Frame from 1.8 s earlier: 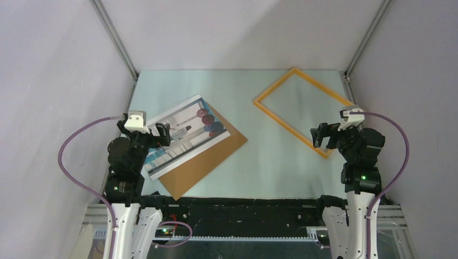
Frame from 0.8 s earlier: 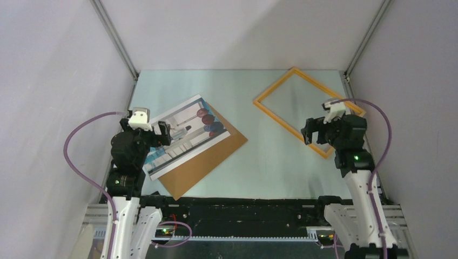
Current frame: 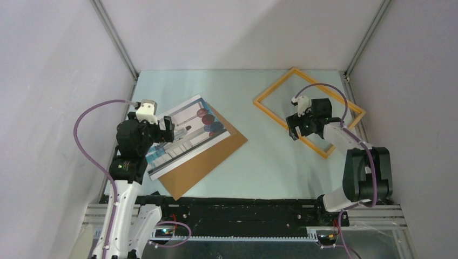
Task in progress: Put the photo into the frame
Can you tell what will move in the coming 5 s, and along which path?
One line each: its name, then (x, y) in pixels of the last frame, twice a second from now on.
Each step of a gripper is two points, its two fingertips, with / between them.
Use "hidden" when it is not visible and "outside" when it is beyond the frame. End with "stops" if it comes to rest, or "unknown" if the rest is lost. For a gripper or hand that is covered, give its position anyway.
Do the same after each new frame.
wooden picture frame: (310, 110) (310, 110) (310, 116) (302, 121) (291, 123) (282, 124) stops
robot's left gripper: (151, 121)/(173, 124) (154, 121)/(175, 124) (152, 120)/(174, 123) (150, 120)/(172, 122) (152, 122)/(173, 124) (154, 123)/(175, 127) (152, 129)/(173, 132) (138, 148)/(158, 146) (139, 155)/(157, 149) (145, 154)/(162, 147) (150, 151)/(166, 145)
robot's right gripper: (290, 134)/(305, 126) (289, 134)/(299, 129) (290, 134)/(293, 132) (276, 136)/(276, 136) (262, 134)/(263, 134) (246, 135)/(253, 136) (242, 133)/(257, 130) (222, 124)/(235, 116) (218, 126)/(230, 119) (219, 123)/(231, 119) (219, 121)/(231, 118)

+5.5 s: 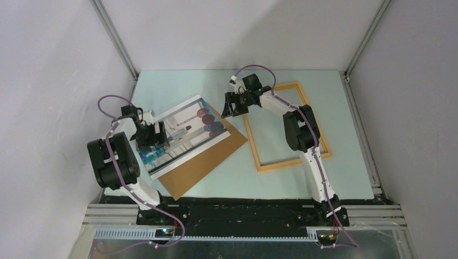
clear plastic sheet: (182, 134) (186, 133) (196, 130) (204, 127) (214, 127) (225, 129) (234, 129) (239, 129) (242, 129) stops
robot's left gripper: (153, 150)/(170, 146) (154, 150)/(171, 147) (162, 149)/(178, 146) (167, 150)/(182, 147) (165, 136)/(181, 136) (182, 107)/(197, 116) (196, 104)/(208, 116) (207, 105)/(216, 118) (212, 113)/(215, 120) (214, 120)/(216, 123) (214, 118)/(217, 123)
robot's right gripper: (222, 118)/(231, 116) (229, 117)/(233, 119) (228, 121)/(230, 123) (234, 124)/(234, 124) (248, 119)/(248, 119) (260, 129)/(260, 129) (268, 130)/(268, 130) (271, 132)/(271, 132) (275, 131)/(275, 131) stops

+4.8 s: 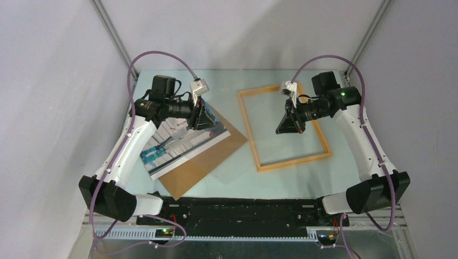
clear plastic sheet: (243, 128) (243, 128) (241, 126) (240, 124) (239, 114) (238, 100) (236, 89) (234, 89) (233, 94) (249, 104) (269, 115)
robot's left gripper: (214, 120)/(217, 125) (215, 120)/(216, 122) (215, 125)/(215, 125) (213, 125)/(213, 125) (213, 117)/(213, 117) (213, 98)/(213, 98) (215, 86)/(215, 86) (219, 82)/(219, 82) (229, 91)/(229, 91) (245, 98)/(245, 98) (263, 98)/(263, 98)
robot's right gripper: (276, 131)/(276, 131) (276, 132)/(276, 132) (276, 131)/(278, 125) (281, 123)/(291, 114) (304, 113)/(323, 110) (312, 122)/(325, 122) (315, 129)/(320, 129) (316, 133)/(318, 133) (314, 142)/(315, 143) (312, 139)/(320, 141) (320, 134)/(328, 137)

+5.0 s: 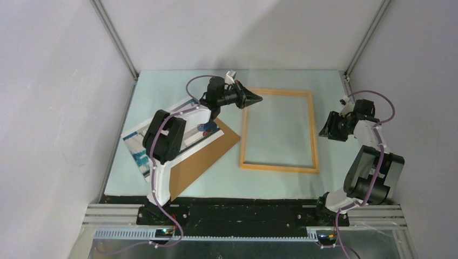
clear plastic sheet: (269, 114) (277, 121) (278, 124) (278, 126) stops
robot's left gripper: (262, 98)/(262, 98) (269, 103)/(269, 103) (269, 105)/(269, 105) (267, 111)/(267, 111) (267, 111)/(267, 111) (267, 111)/(267, 111) (266, 114)/(266, 114) (264, 116)/(264, 116) (265, 118)/(265, 118) stops

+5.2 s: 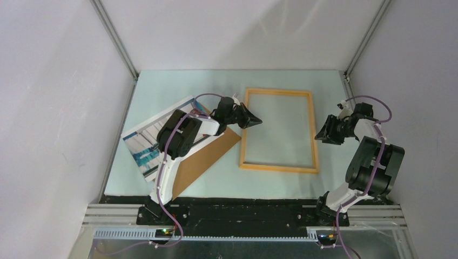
robot's left gripper: (262, 121)/(262, 121) (261, 120)/(261, 120) (262, 118)/(262, 118) (262, 117)/(262, 117) (264, 114)/(264, 114) (265, 113)/(265, 113) (265, 113)/(265, 113) (265, 113)/(265, 113) (266, 111)/(266, 111) stops
robot's right gripper: (315, 138)/(322, 141) (315, 140)/(321, 143) (312, 138)/(318, 140) (313, 138)/(315, 139) (313, 138)/(315, 139) (312, 133)/(318, 135) (313, 130)/(318, 132) stops

